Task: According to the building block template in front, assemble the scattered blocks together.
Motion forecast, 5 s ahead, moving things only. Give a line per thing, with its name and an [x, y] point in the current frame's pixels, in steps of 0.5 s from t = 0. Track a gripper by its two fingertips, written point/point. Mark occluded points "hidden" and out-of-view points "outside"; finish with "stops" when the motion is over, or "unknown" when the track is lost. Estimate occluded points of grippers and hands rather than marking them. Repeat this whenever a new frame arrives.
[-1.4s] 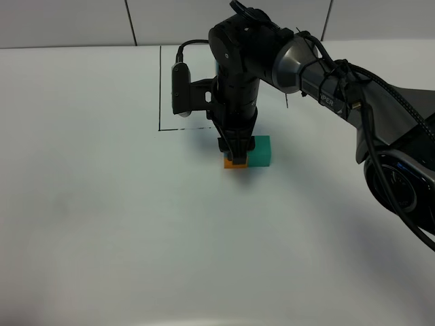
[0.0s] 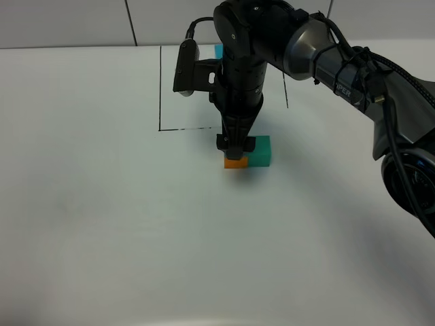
blue block: hidden hidden hidden [245, 126] [239, 130] [238, 144] stops
orange block: [235, 153] [235, 153] [236, 152] [241, 139] [237, 144] [238, 159] stops
green block: [258, 151] [258, 151] [258, 152] [261, 148] [244, 159] [242, 175] stops
black robot gripper: [235, 159]/[234, 113] [231, 172]/[233, 128] [231, 168]/[234, 146] [232, 144]/[250, 130] [224, 142]/[252, 137] [225, 156]/[253, 154] [224, 158]/[258, 154] [212, 158]/[270, 147] [217, 112]/[282, 99] [306, 110]/[377, 102] [416, 165]/[434, 156]

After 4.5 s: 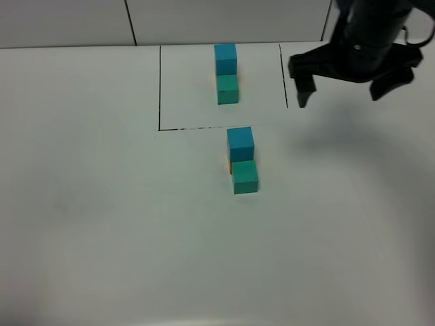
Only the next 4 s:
black robot gripper: [302, 107]/[374, 100] [412, 163]/[433, 154] outside outside outside outside outside outside outside

